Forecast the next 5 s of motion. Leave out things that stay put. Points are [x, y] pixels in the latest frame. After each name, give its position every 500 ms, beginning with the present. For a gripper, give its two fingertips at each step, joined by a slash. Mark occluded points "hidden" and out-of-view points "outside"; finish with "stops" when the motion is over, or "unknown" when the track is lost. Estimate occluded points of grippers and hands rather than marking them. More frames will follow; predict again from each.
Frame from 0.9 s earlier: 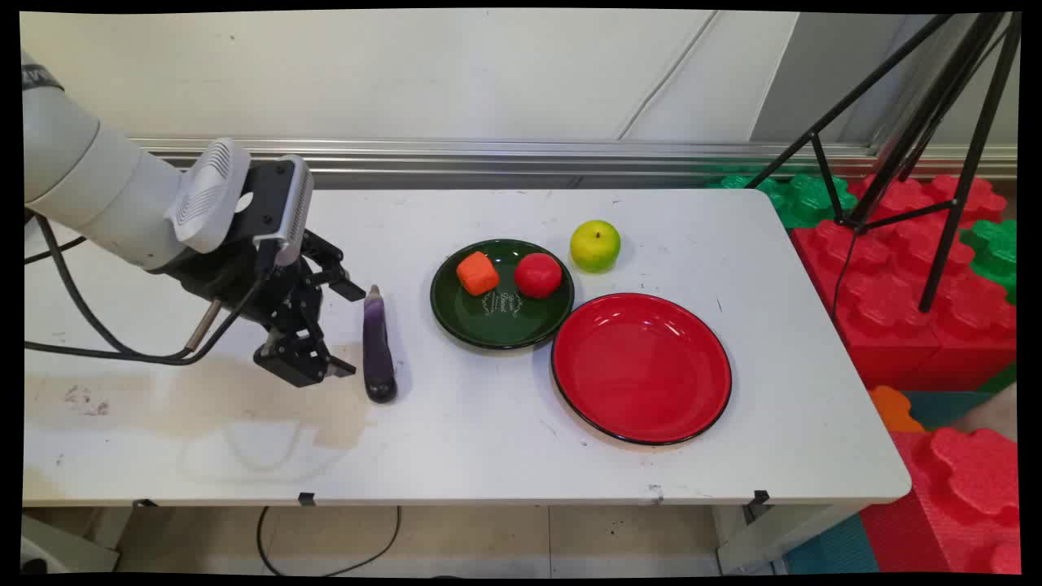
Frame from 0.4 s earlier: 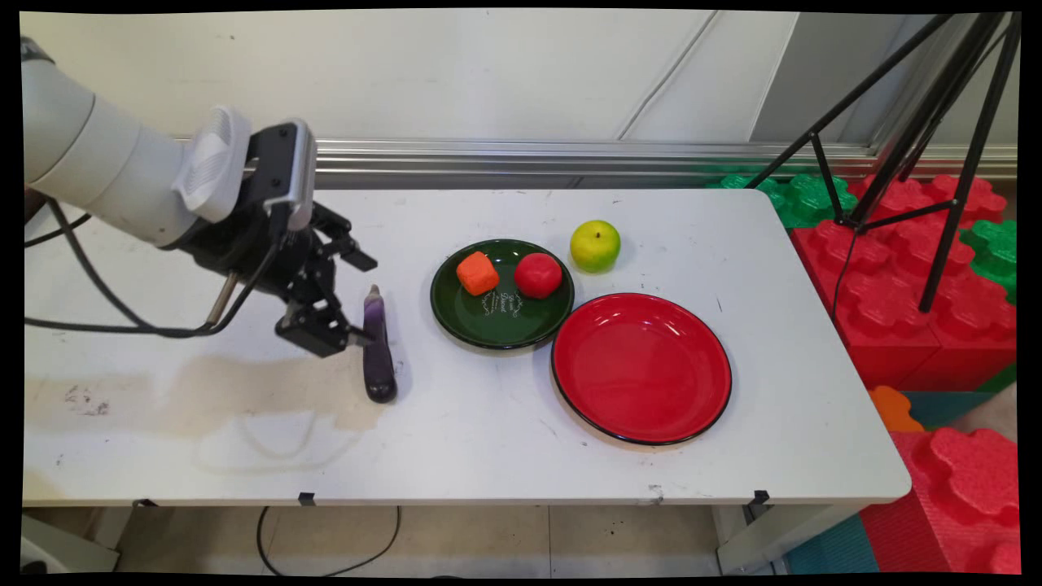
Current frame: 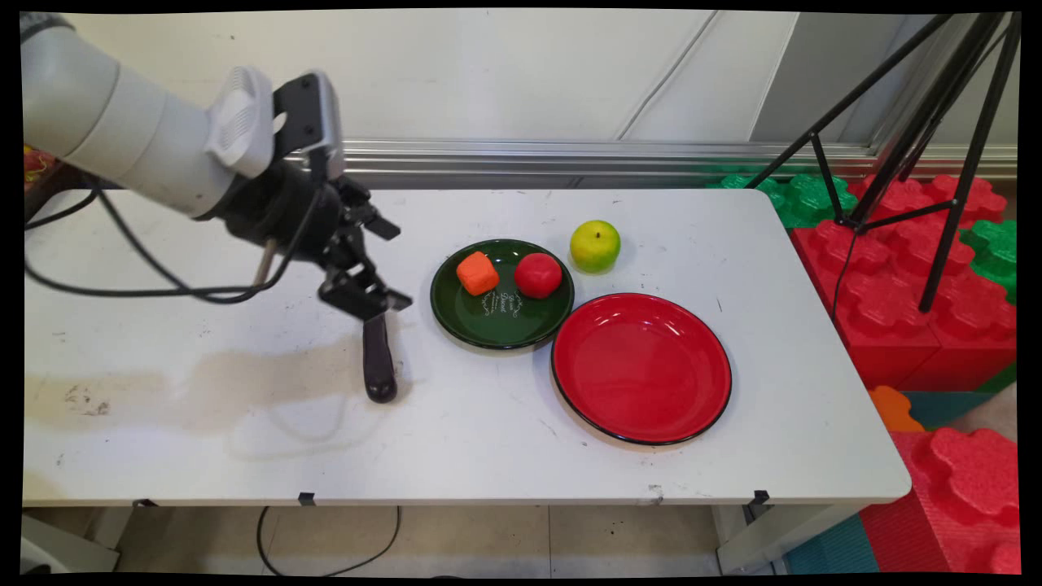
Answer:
orange cube: [477, 273] [477, 273] [477, 273] [477, 273] [477, 273] [477, 273] [479, 273] [473, 267] [464, 243] [469, 231] [511, 248]
black two-finger gripper: [410, 303]/[399, 231] [444, 274]/[422, 209] [468, 262]/[442, 206] [479, 278]/[458, 229] [484, 292]/[465, 245] [487, 294]/[472, 253] [488, 291]/[475, 260] [479, 285]/[469, 254] [469, 261]/[459, 230] [477, 249]/[461, 216] [520, 269]/[504, 230]

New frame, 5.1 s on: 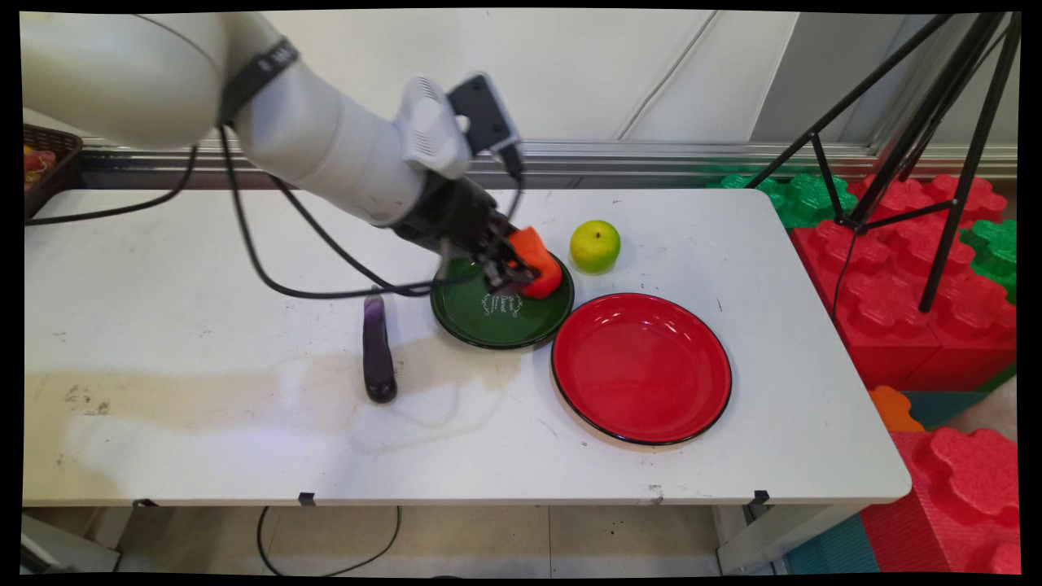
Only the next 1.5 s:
orange cube: [524, 254] [565, 277] [606, 299] [645, 321]
black two-finger gripper: [534, 277]/[518, 236] [573, 299]/[559, 260] [612, 322]/[601, 285] [648, 343]/[640, 308]

